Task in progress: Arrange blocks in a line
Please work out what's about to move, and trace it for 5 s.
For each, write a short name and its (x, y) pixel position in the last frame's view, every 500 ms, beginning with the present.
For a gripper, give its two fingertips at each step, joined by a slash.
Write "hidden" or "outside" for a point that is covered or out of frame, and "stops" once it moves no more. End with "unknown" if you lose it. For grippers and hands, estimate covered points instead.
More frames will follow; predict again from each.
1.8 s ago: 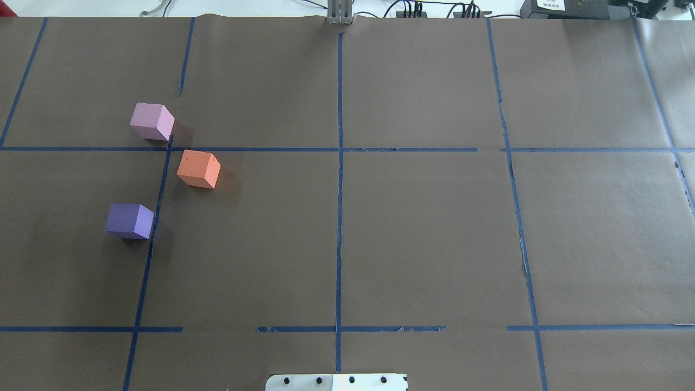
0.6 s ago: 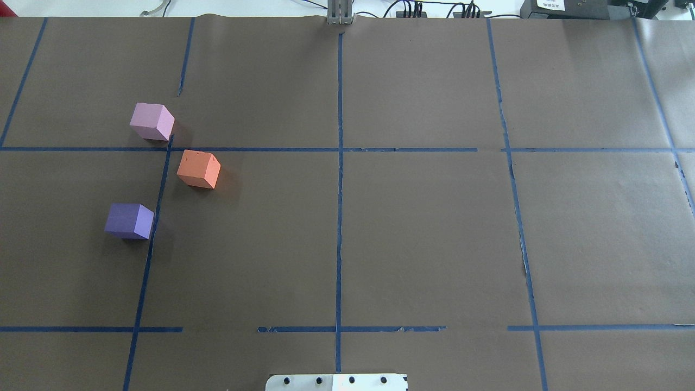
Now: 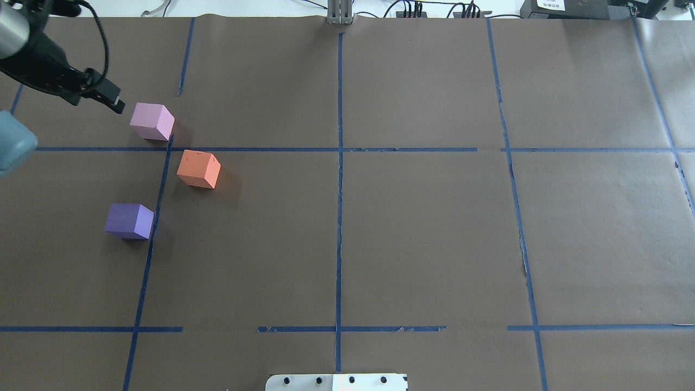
orange block: (199, 169) (199, 169) (199, 169) (199, 169) (199, 169) (199, 169) (199, 169) (198, 162) (164, 136) (126, 129) (104, 141)
robot's left gripper: (94, 108)/(135, 117) (147, 142)/(185, 151) (162, 156)/(199, 162) (173, 165)/(210, 169) (174, 164)/(211, 168) (176, 166)/(212, 170) (179, 166)/(214, 170) (187, 165)/(210, 167) (157, 131)/(181, 133) (106, 121)/(132, 126) (90, 142)/(115, 145)

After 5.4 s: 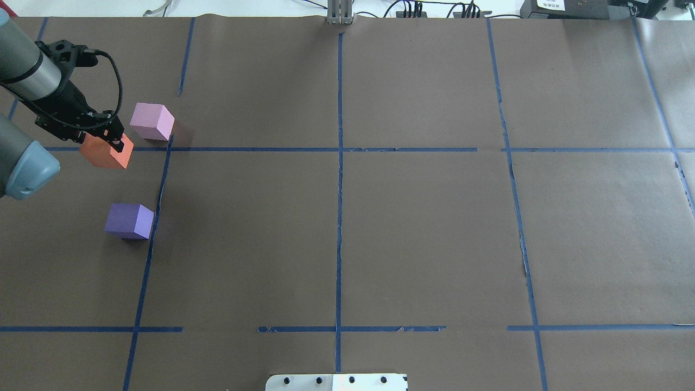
orange block: (106, 148) (122, 157) (130, 166) (132, 169) (134, 171) (137, 173) stops
robot's left gripper: (98, 149)/(122, 149) (113, 158)/(135, 158) (118, 165)/(141, 165) (120, 167)/(142, 168) (123, 169)/(145, 169) (125, 172)/(147, 173) (116, 170)/(152, 171) (115, 162)/(152, 163) (83, 132)/(123, 134) outside/(9, 105) outside

